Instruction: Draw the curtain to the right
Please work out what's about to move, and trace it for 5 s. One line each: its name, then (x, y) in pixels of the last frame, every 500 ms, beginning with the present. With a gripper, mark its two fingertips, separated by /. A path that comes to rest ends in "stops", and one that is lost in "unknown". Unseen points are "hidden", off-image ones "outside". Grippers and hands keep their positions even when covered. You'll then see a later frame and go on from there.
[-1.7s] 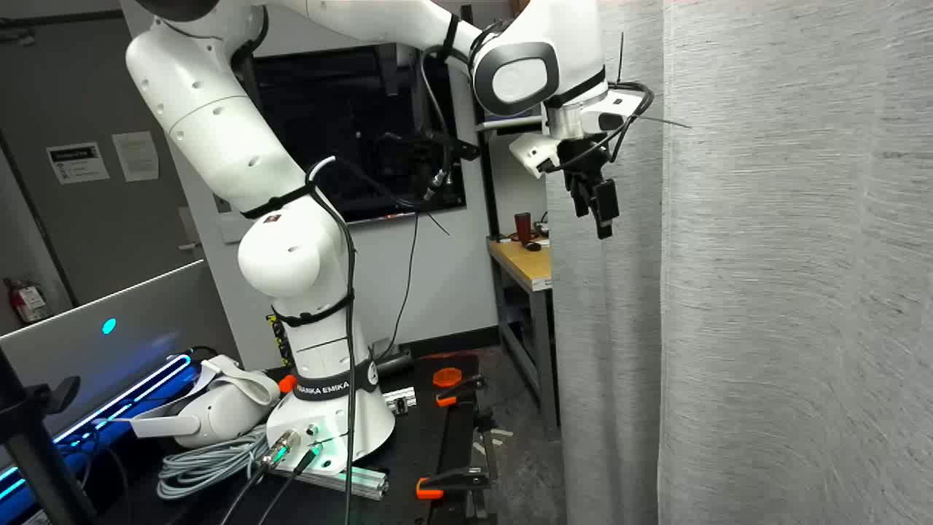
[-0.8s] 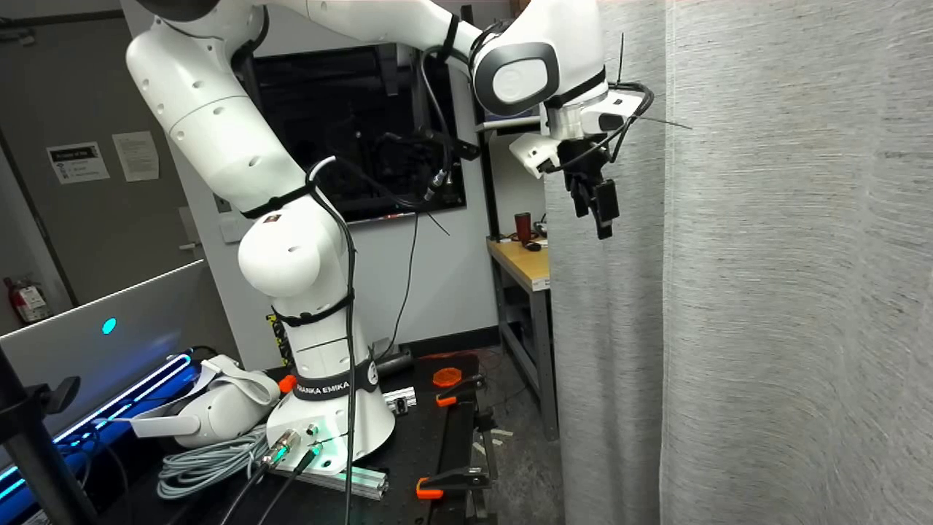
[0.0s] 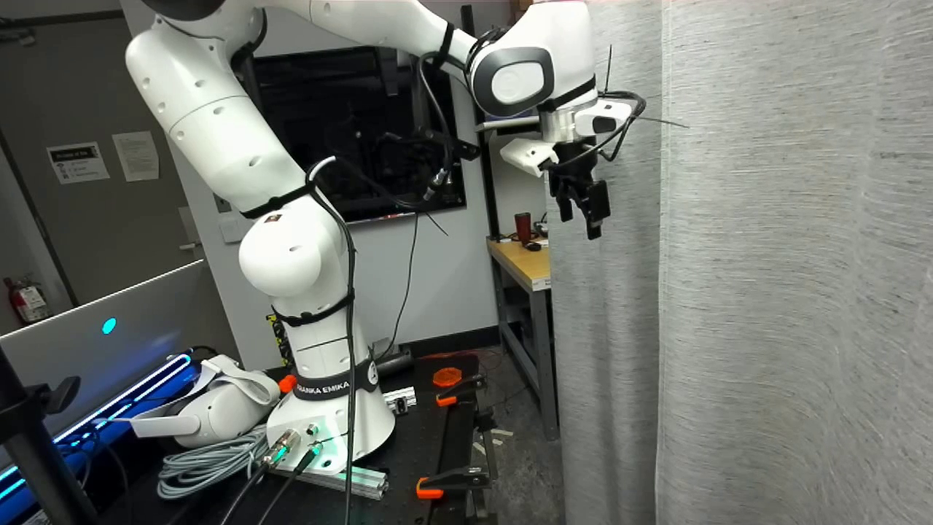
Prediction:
gripper: (594, 237)/(569, 221) (567, 242)/(538, 229) (552, 229)/(518, 220) (554, 195)/(518, 190) (552, 176)/(515, 173) (552, 177)/(515, 174) (562, 173)/(526, 170) (562, 169)/(529, 162) (578, 145)/(546, 139) (579, 127)/(544, 127) (584, 110)/(548, 111)

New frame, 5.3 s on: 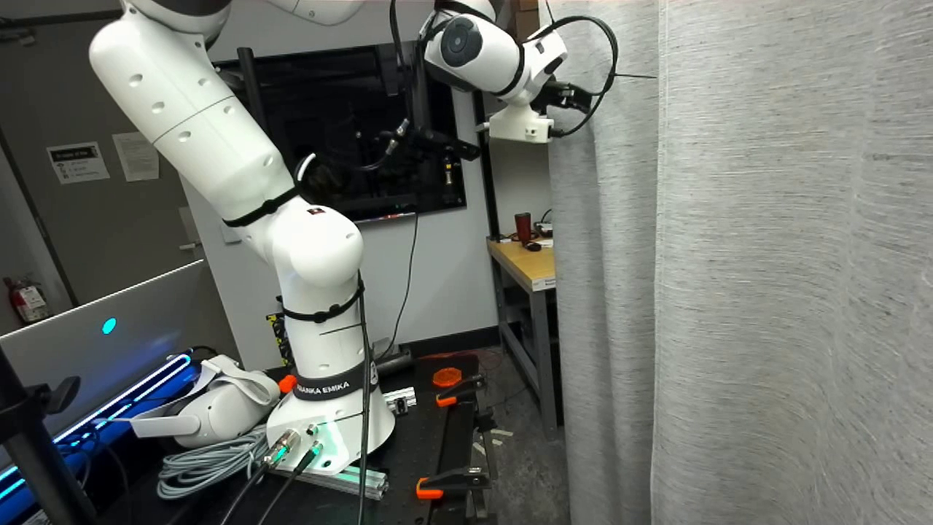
grey fabric curtain: (746, 262) (748, 262) (749, 262) (752, 262) (760, 262) (776, 262) (797, 263) (825, 268) (819, 268) (743, 262) (760, 264)
gripper: (585, 109)/(550, 108) (587, 102)/(564, 103) (580, 105)/(578, 105) (579, 113)/(578, 113) (604, 108)/(603, 109) (658, 92)/(657, 93) (776, 34)/(775, 36) outside outside outside outside

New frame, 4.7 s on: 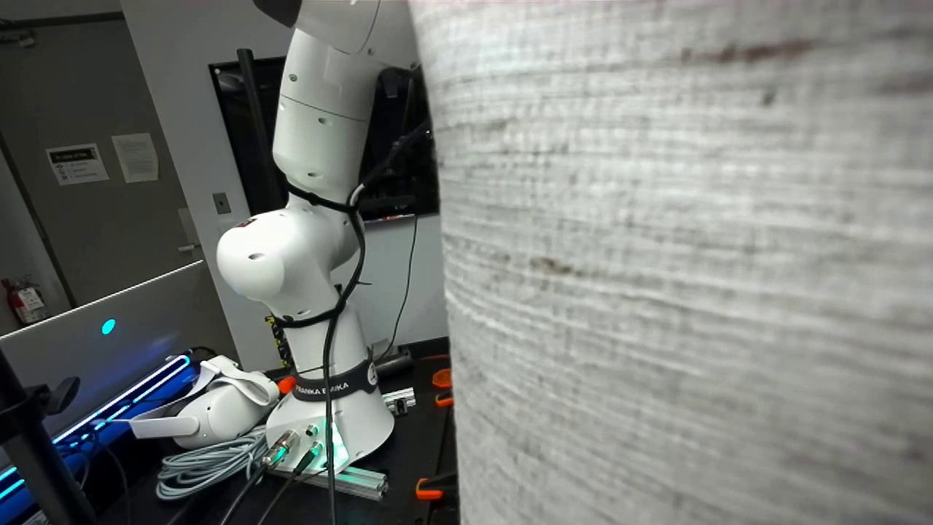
grey fabric curtain: (688, 258) (823, 269) (849, 282) (857, 269) (834, 267) (799, 264) (796, 262) (808, 262) (814, 262) (801, 262) (789, 262)
gripper: outside outside outside outside outside outside (890, 20)/(887, 21) (924, 12)/(907, 17) outside/(870, 51) (866, 70)/(766, 82) (749, 107)/(677, 113)

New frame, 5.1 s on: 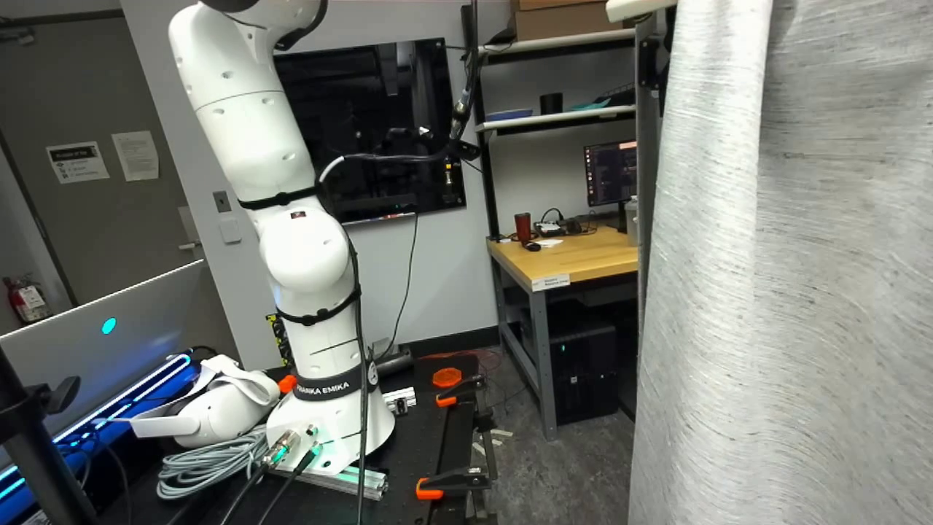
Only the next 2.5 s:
grey fabric curtain: (786, 262) (771, 265) (771, 264) (765, 263) (759, 263) (754, 262)
gripper: (742, 108)/(671, 114) (722, 125)/(656, 131) (707, 136)/(645, 135) (686, 140)/(628, 137) (663, 141)/(608, 136) (660, 141)/(605, 137)

